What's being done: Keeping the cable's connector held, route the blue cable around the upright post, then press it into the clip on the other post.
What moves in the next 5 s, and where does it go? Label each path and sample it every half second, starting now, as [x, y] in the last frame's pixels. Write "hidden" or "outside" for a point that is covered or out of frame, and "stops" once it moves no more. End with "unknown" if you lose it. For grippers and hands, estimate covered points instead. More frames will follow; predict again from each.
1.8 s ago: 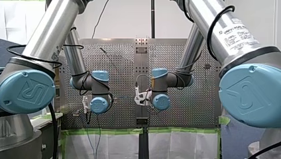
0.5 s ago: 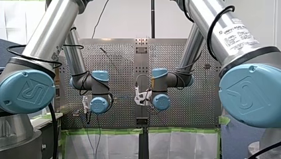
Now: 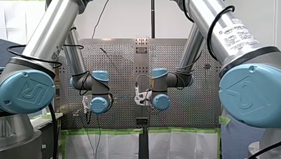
blue cable: [101, 112] [101, 112] [101, 112] [101, 112] [101, 112] [101, 112] [101, 112] [100, 112] [99, 110] [98, 104] [97, 99]
robot's left gripper: [110, 97] [110, 97] [110, 97] [110, 97] [110, 97] [110, 97] [110, 97] [109, 95] [108, 91] [107, 93] [107, 78]
robot's right gripper: [151, 94] [151, 94] [151, 94] [151, 94] [151, 94] [151, 94] [151, 94] [151, 96] [154, 106] [151, 100] [144, 79]

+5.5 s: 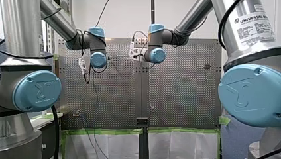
blue cable: [97, 93] [93, 89] [90, 86] [87, 82] [86, 80] [85, 82] [84, 84] [83, 87] [83, 90] [89, 93] [96, 95]
robot's left gripper: [104, 60] [100, 52] [99, 41] [94, 37] [91, 38] [91, 41] [93, 49] [96, 54] [98, 56] [100, 64] [101, 66]
robot's right gripper: [141, 55] [140, 55] [137, 50] [134, 37] [134, 30] [135, 41] [136, 46] [136, 56] [137, 69] [138, 81] [138, 93]

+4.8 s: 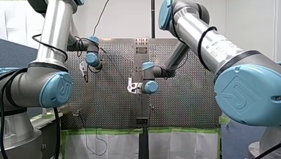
blue cable: [94, 94] [100, 96] [103, 97] [102, 98] [104, 100] [105, 100] [106, 99] [106, 98] [107, 96] stops
robot's right gripper: [138, 89] [138, 97] [139, 105] [141, 117] [146, 131] [152, 140] [157, 141] [162, 136] [163, 123] [167, 118] [172, 127]

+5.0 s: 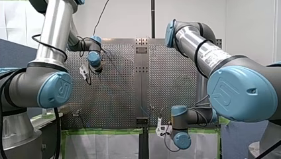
robot's left gripper: [100, 69] [104, 69] [107, 70] [106, 71] [104, 73] [99, 72] [95, 75] [94, 80] [93, 82] [96, 74] [93, 69]

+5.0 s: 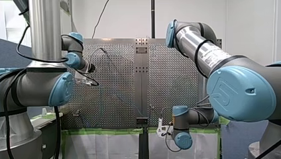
robot's left gripper: [93, 69] [88, 61] [85, 55] [91, 49] [93, 41] [97, 43] [98, 43] [99, 41] [100, 43] [98, 43] [97, 43]

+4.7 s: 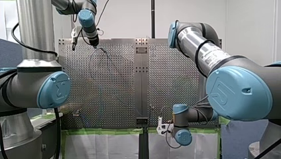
robot's left gripper: [97, 43] [97, 43] [104, 42] [114, 47] [117, 54] [118, 59] [116, 65] [114, 67] [111, 71] [112, 75] [112, 83]

